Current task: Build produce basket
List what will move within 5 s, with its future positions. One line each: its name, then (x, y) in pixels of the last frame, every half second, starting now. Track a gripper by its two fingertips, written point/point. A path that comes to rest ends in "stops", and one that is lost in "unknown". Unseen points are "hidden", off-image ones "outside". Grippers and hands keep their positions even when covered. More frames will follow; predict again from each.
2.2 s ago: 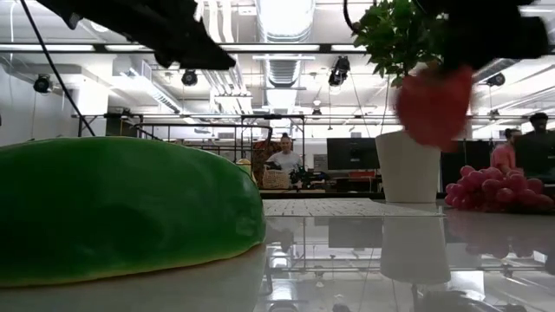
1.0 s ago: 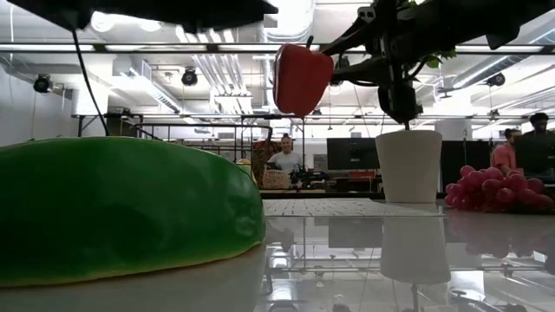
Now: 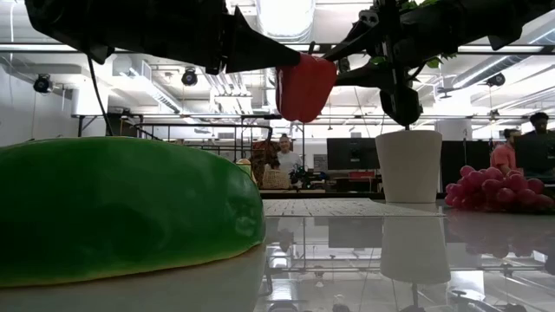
red bell pepper: (305, 88) (305, 89) (278, 87) (250, 84) (223, 81) (207, 121) (198, 144) (197, 147) (198, 148) (202, 146) (204, 144)
robot's left gripper: (289, 60)/(295, 59) (288, 60)/(294, 60) (285, 60)/(293, 59) (266, 45)/(274, 43) (212, 60)/(224, 60) (196, 104)/(209, 101) (188, 126)/(201, 125) (186, 132)/(202, 132) (186, 131)/(202, 132) (192, 128)/(207, 126) (192, 127)/(208, 126)
robot's right gripper: (317, 65)/(321, 79) (315, 57)/(322, 84) (314, 34)/(323, 78) outside/(329, 46) outside/(330, 36) outside/(331, 37) (329, 1)/(331, 38) (329, 1)/(331, 38) outside/(331, 38) stops

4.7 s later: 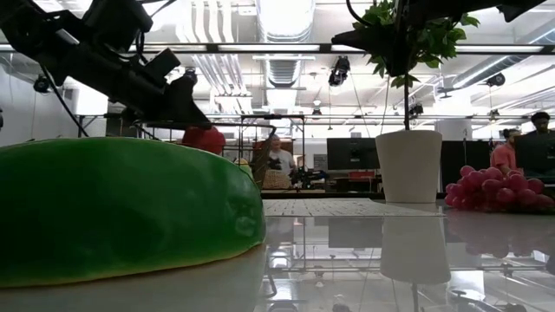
robot's left gripper: (193, 127)/(209, 125) (195, 124)/(209, 124) (190, 128)/(206, 125) (193, 105)/(208, 100) (199, 84)/(206, 77) (189, 98)/(189, 98) (179, 139)/(179, 139) (177, 153)/(177, 153) (179, 148)/(179, 148) (211, 84)/(211, 84) outside
robot's right gripper: outside/(331, 39) outside/(331, 39) outside/(331, 39) outside/(331, 40) outside/(332, 41) (331, 2)/(332, 43) (332, 8)/(333, 46) (332, 8)/(333, 46) (332, 8)/(333, 46) outside/(333, 36) outside

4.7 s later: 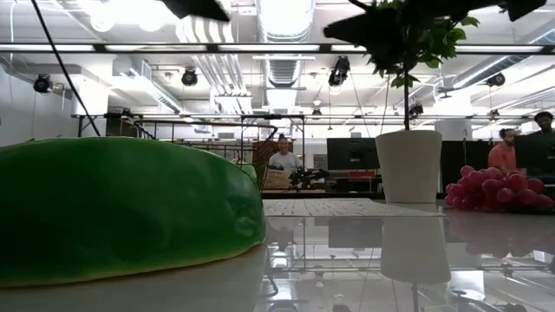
watermelon slice: (121, 210) (121, 210) (121, 210) (121, 210) (118, 206) (134, 163) (222, 50) (246, 62) (232, 90) (220, 122) (214, 142)
robot's left gripper: (228, 26)/(228, 26) outside outside outside outside outside outside outside outside stops
robot's right gripper: outside/(323, 31) outside (178, 13)/(173, 86) (121, 127)/(134, 155) (101, 157)/(112, 176) (113, 139)/(119, 152) outside/(210, 8) (243, 49)/(251, 56) (217, 73)/(224, 80) (215, 108)/(223, 114) (201, 122)/(212, 127)

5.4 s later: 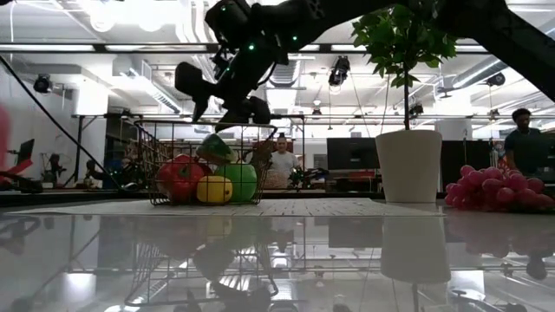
watermelon slice: (216, 151) (211, 156) (203, 169) (199, 179) stops
robot's left gripper: outside outside outside outside outside (19, 19)/(19, 19) outside outside outside outside outside
robot's right gripper: (195, 117)/(214, 125) (203, 134)/(207, 135) (208, 107)/(209, 107) (240, 52)/(240, 53) (287, 32)/(287, 33) (299, 23)/(298, 24) (299, 22)/(299, 25) (302, 16)/(297, 34) (306, 17)/(299, 44) (307, 19)/(299, 45) (308, 22)/(300, 48)

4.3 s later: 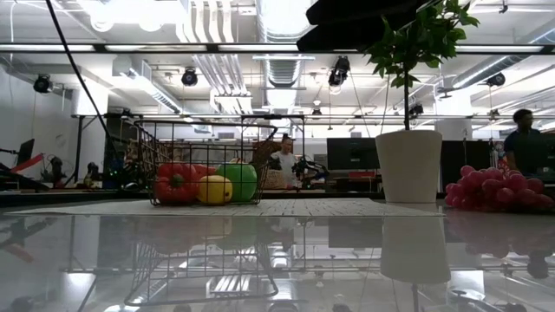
red apple: hidden hidden hidden (34, 50) (137, 92) (196, 142) (202, 156) (205, 156) (201, 163) (199, 167) (199, 167)
robot's left gripper: outside outside outside (62, 14)/outside (183, 63)/(176, 50) (196, 129)/(191, 126) (204, 146)/(198, 144) (206, 144)/(200, 143) (203, 138)/(195, 136) (218, 81)/(211, 75) outside
robot's right gripper: (307, 18)/(299, 45) (307, 20)/(300, 46) (308, 23)/(300, 49) (311, 30)/(303, 54) (331, 60)/(321, 80) (330, 59)/(322, 80) (331, 60)/(322, 81) (331, 59)/(322, 81) (330, 57)/(323, 81) (342, 34)/(339, 69) (355, 63)/(366, 95)

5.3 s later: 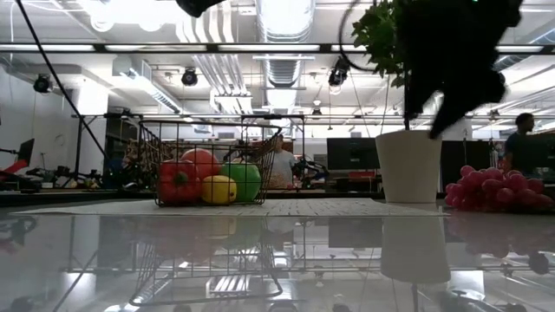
dark eggplant: hidden hidden hidden hidden hidden hidden (538, 163) (437, 101) (334, 39) (322, 40) (310, 41)
robot's right gripper: (405, 119)/(428, 137) (550, 151)/outside outside outside outside outside outside (447, 109)/(448, 110) (321, 37)/(321, 47) (300, 34)/(300, 44) (300, 33)/(300, 44)

